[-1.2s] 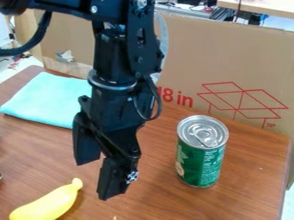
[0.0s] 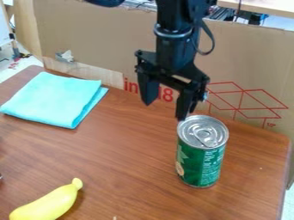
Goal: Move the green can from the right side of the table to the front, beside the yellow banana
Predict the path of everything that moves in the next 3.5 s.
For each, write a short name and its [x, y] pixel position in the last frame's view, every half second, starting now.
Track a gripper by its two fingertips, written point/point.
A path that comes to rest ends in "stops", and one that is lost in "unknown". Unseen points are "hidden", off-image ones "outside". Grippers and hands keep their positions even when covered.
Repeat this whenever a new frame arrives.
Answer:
green can with silver lid: [201, 152] [201, 152] [201, 152] [187, 166] [162, 191] [142, 211] stops
black robot gripper: [149, 103]/[181, 119] [166, 95]/[197, 107] [179, 105]/[209, 116] [174, 132]/[206, 143] [156, 166]/[190, 178] [142, 176]/[177, 190] [85, 116]/[118, 130] [25, 83]/[53, 95]

